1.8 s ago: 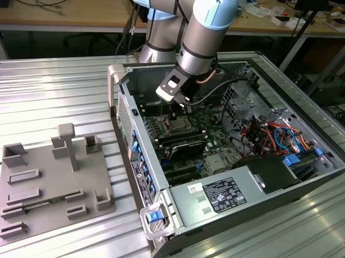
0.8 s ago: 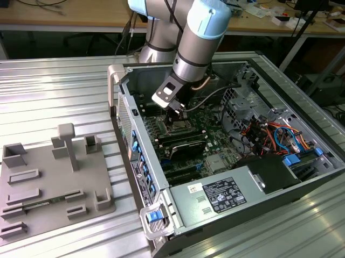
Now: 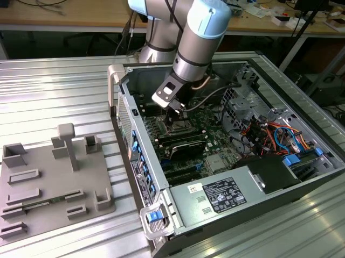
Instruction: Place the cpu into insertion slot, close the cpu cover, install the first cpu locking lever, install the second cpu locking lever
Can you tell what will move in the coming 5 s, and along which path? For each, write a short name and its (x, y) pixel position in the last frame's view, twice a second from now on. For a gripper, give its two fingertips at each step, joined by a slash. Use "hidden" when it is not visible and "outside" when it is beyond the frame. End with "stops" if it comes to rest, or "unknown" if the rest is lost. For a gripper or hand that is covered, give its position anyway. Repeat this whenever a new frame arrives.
metal CPU cover: (168, 125) (169, 124) (171, 123) (176, 123) stops
gripper: (171, 121)/(171, 121) (171, 120)/(171, 120) (173, 119)/(173, 119) (178, 118)/(178, 118) (180, 118)/(180, 118) stops

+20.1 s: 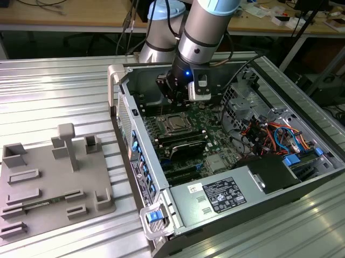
gripper: (174, 107)/(173, 107) (171, 108)/(171, 108) (171, 107)/(171, 107) (173, 106)/(173, 106) (172, 107)/(172, 107) (171, 107)/(171, 107) (169, 109)/(169, 109) (169, 109)/(169, 109) (165, 110)/(165, 110) stops

